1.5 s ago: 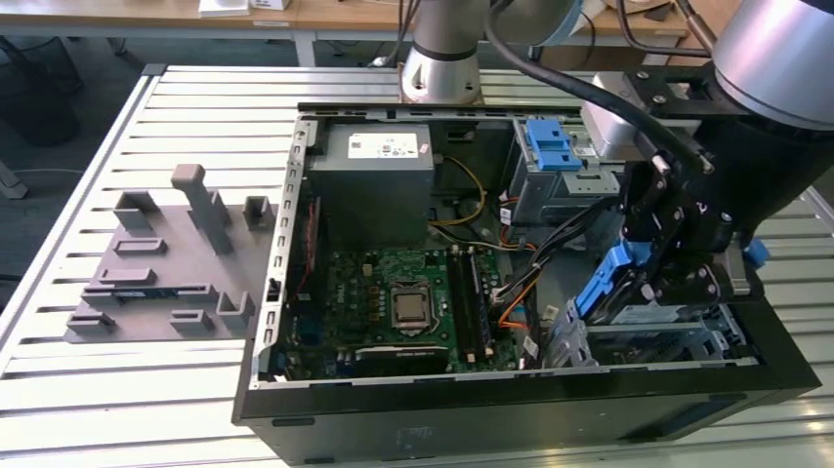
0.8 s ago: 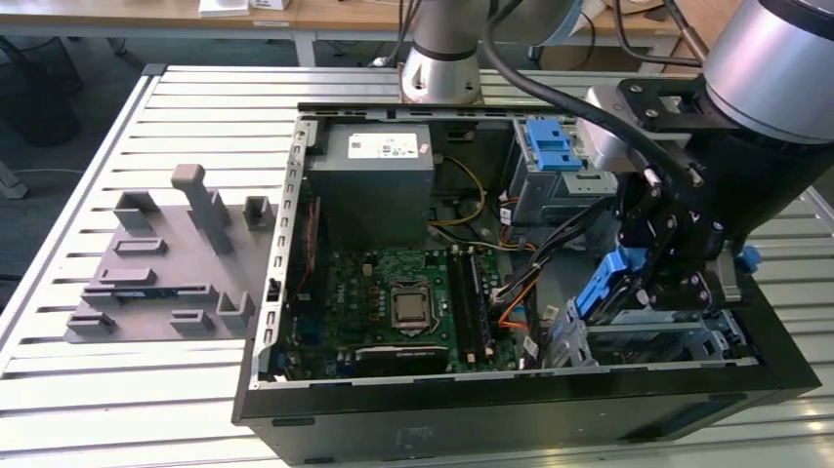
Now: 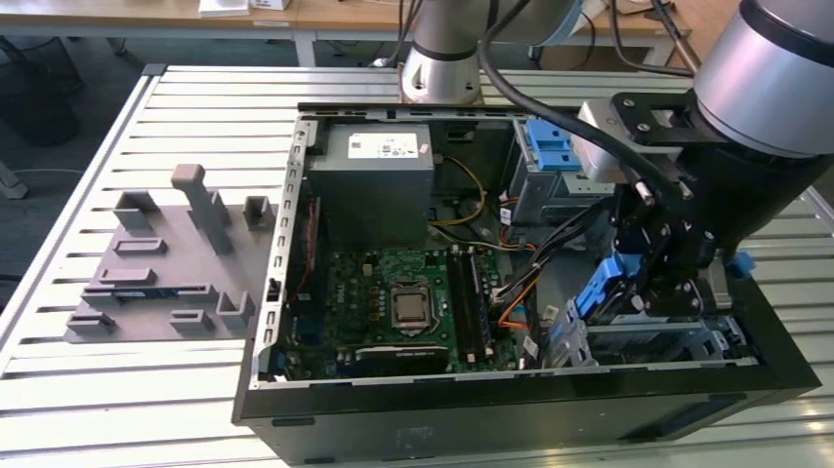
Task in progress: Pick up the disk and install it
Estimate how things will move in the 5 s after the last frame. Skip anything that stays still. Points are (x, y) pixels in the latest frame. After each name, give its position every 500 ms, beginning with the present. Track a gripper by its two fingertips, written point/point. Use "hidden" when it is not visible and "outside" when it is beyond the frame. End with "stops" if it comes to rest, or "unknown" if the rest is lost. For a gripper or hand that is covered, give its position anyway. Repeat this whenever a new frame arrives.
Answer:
hard disk in blue caddy: (646, 300) (643, 304) (640, 308) (638, 310) (636, 312) (635, 315) (635, 315) (632, 318) (624, 326) stops

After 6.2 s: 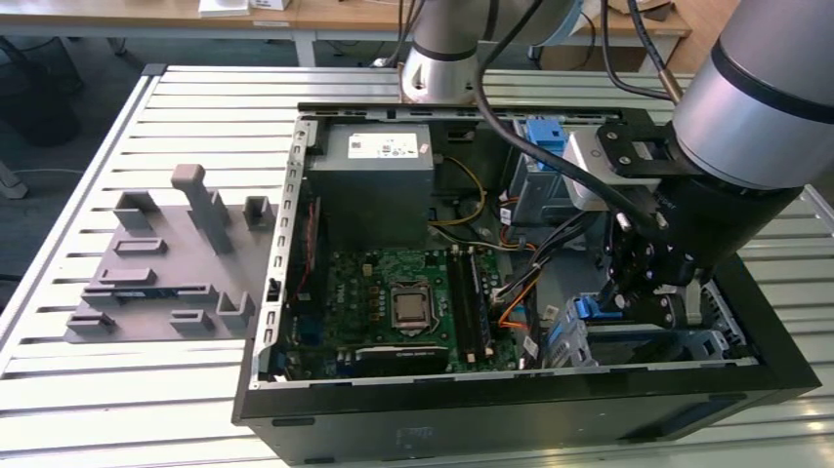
black robot gripper: (598, 298)/(603, 311) (602, 298)/(607, 311) (606, 298)/(611, 311) (610, 298)/(615, 311) (614, 294)/(620, 307) (619, 291)/(624, 304) (629, 291)/(634, 304) (637, 291)/(642, 304) (643, 288)/(648, 301) (649, 284)/(654, 297) (654, 281)/(659, 294)

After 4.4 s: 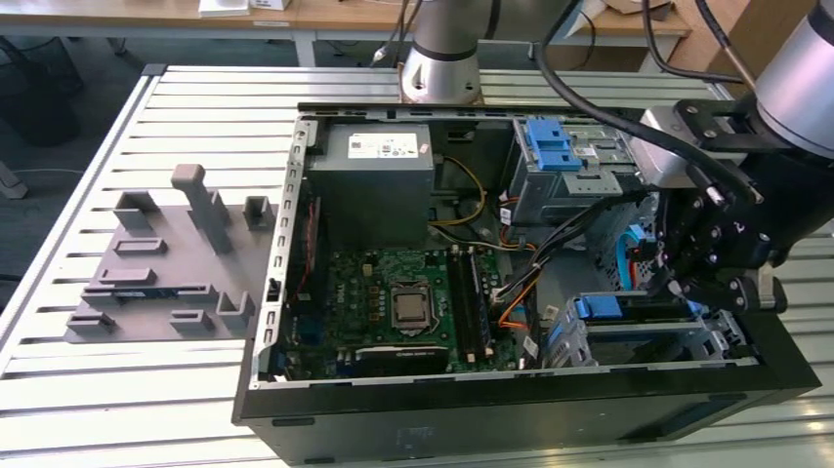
black robot gripper: (648, 285)/(653, 298) (654, 281)/(659, 294) (656, 278)/(662, 291) (659, 274)/(664, 287) (661, 270)/(666, 283) (662, 266)/(667, 279) (658, 261)/(663, 274) (655, 259)/(660, 271) stops

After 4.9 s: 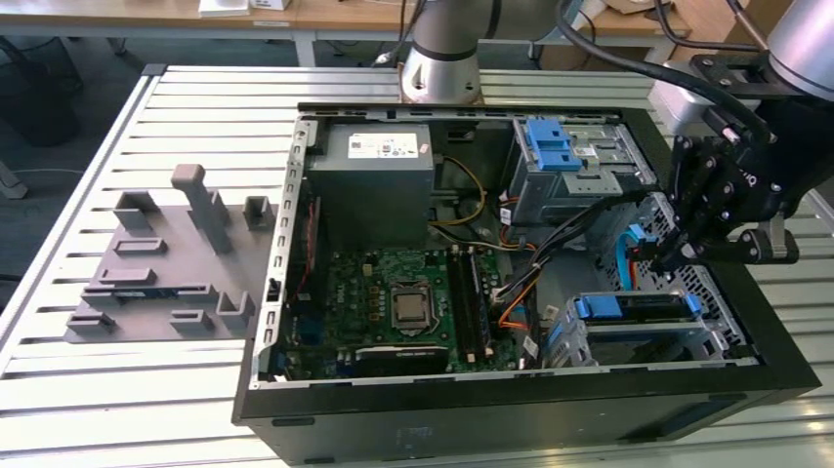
black robot gripper: (650, 261)/(655, 273) (650, 262)/(655, 274) (649, 264)/(654, 276) (648, 265)/(653, 276) (647, 265)/(653, 277) (647, 265)/(652, 277) (646, 265)/(652, 277) (650, 270)/(655, 282) (653, 275)/(658, 287) stops

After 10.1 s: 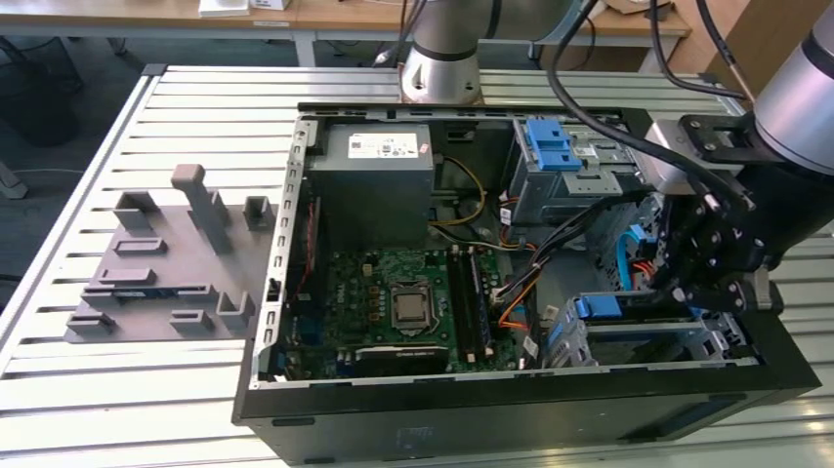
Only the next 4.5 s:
black robot gripper: (650, 289)/(655, 300) (653, 286)/(658, 297) (657, 282)/(662, 294) (657, 280)/(662, 291) (657, 278)/(662, 290) (657, 278)/(662, 290) (657, 278)/(662, 290) (658, 277)/(663, 289) (663, 272)/(668, 284) (667, 268)/(672, 279)

